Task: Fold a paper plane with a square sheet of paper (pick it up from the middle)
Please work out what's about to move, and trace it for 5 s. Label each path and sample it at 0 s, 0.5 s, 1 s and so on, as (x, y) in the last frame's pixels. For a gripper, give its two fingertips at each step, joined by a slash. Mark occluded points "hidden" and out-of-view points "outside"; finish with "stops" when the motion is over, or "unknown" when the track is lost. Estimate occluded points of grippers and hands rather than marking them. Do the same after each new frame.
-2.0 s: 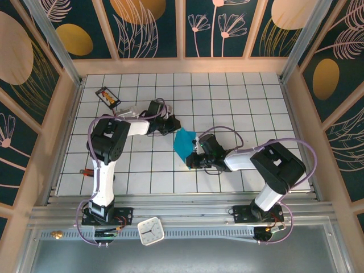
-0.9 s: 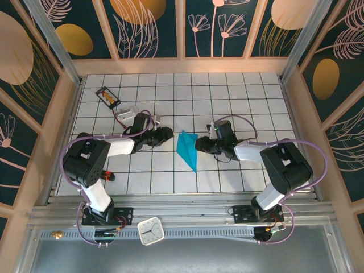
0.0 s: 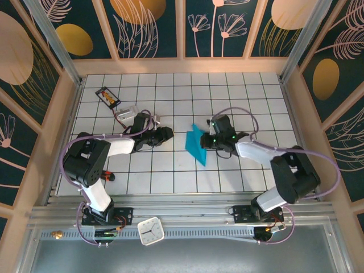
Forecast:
blue folded paper: (196, 144) (204, 143) (177, 151) (177, 151) (187, 146) (213, 131) (194, 143) (190, 145) (192, 144) (196, 143) (197, 143)
robot's left gripper: (169, 137)/(174, 134) (159, 131)/(164, 127) (160, 137)/(166, 132) (162, 137)/(167, 133) (162, 137)/(168, 132) (154, 135)/(160, 130) (147, 134)/(153, 129) (172, 141)/(177, 138) (186, 140)/(186, 140) (185, 141)/(186, 141) (183, 140)/(184, 140)
robot's right gripper: (201, 142)/(202, 142) (201, 143)/(202, 142) (183, 140)/(192, 139) (182, 146)/(190, 145) (193, 141)/(193, 141) (209, 133)/(209, 132) (180, 149)/(184, 147) (199, 136)/(203, 136) (192, 149)/(193, 149) (200, 143)/(203, 144) (213, 136)/(217, 138)

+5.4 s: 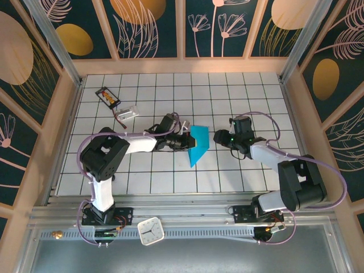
blue folded paper: (198, 143) (196, 144) (194, 144) (191, 145) (189, 145) (186, 146) (186, 145) (187, 148) (185, 147) (185, 147) (187, 152)
robot's left gripper: (196, 145)/(196, 145) (191, 148)/(191, 147) (189, 149)/(189, 149) (189, 149)/(189, 149) (179, 146)/(186, 147) (180, 152)/(189, 156) (179, 150)/(189, 156) (182, 149)/(187, 152) (184, 152)/(188, 154) (186, 153)/(186, 154) (187, 159)/(188, 159)
robot's right gripper: (216, 137)/(222, 139) (210, 140)/(218, 143) (200, 144)/(207, 147) (201, 144)/(202, 144) (195, 145)/(195, 145) (194, 146)/(194, 146) (193, 144)/(193, 144) (192, 145)/(192, 145) (192, 145)/(192, 146) (192, 146)/(192, 146) (197, 132)/(201, 135)

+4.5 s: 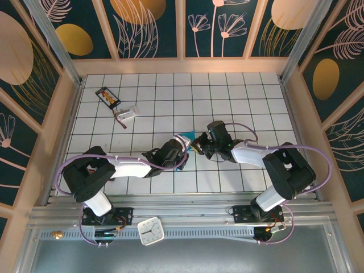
blue folded paper: (185, 147) (187, 152) (187, 153) (184, 155) (182, 154) (182, 154) (184, 155) (185, 155) (184, 154) stops
robot's left gripper: (186, 153)/(186, 154) (187, 159)/(188, 159) (184, 157)/(184, 157) (182, 158)/(183, 158) (182, 160)/(182, 160) (182, 162)/(182, 162) (186, 159)/(186, 159) (186, 160)/(186, 160) (185, 161)/(187, 160) (185, 160)/(189, 159) (180, 159)/(186, 158)
robot's right gripper: (192, 146)/(192, 146) (197, 132)/(201, 135) (193, 137)/(196, 138) (190, 143)/(192, 143) (188, 147)/(189, 147) (187, 150)/(187, 150) stops

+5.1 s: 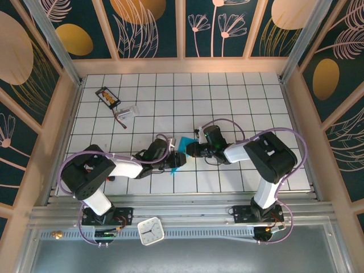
blue folded paper: (184, 151) (184, 151) (187, 152) (193, 157) (193, 159) (189, 158) (185, 158) (183, 158) (180, 159) (179, 158) (177, 158)
robot's left gripper: (180, 159)/(186, 159) (180, 158)/(186, 159) (183, 158)/(183, 158) (193, 158)/(193, 158) (191, 161)/(191, 161) (187, 164)/(187, 163) (184, 164)/(184, 164) (184, 161)/(184, 161) (181, 164)/(181, 164) stops
robot's right gripper: (186, 150)/(187, 150) (186, 150)/(187, 150) (187, 148)/(188, 149) (193, 137)/(197, 137) (191, 146)/(195, 146) (189, 151)/(193, 150) (186, 149)/(190, 149) (185, 147)/(189, 146) (181, 150)/(185, 149) (179, 152)/(183, 150) (177, 153)/(181, 152)

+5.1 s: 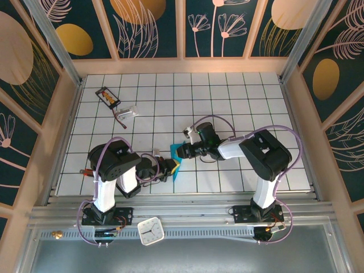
blue folded paper: (177, 158) (176, 158) (176, 158) (176, 158) (176, 158) (176, 158) (176, 157) (178, 159) (180, 162) (183, 164) (182, 164)
robot's left gripper: (179, 164)/(179, 164) (177, 165)/(178, 163) (175, 161)/(178, 157) (174, 165)/(181, 163) (176, 167)/(183, 167) (176, 167)/(180, 167) (176, 166)/(178, 166) (178, 166)/(179, 166) (182, 168)/(183, 168) (182, 170)/(182, 170) (180, 173)/(180, 173)
robot's right gripper: (176, 153)/(180, 152) (175, 153)/(179, 152) (176, 153)/(179, 152) (176, 152)/(179, 152) (176, 152)/(179, 152) (176, 152)/(179, 151) (176, 152)/(180, 151) (180, 144)/(184, 144) (181, 146)/(185, 145) (180, 152)/(183, 151) (179, 154)/(183, 153)

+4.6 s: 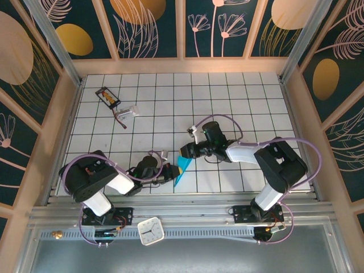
robot's left gripper: (181, 171)/(182, 171) (180, 173)/(180, 173) (180, 173)/(180, 173) (180, 173)/(180, 173) (178, 172)/(180, 171) (173, 168)/(180, 165) (174, 170)/(180, 169) (175, 171)/(179, 170) (175, 172)/(177, 171) (172, 170)/(177, 169) (184, 169)/(184, 169)

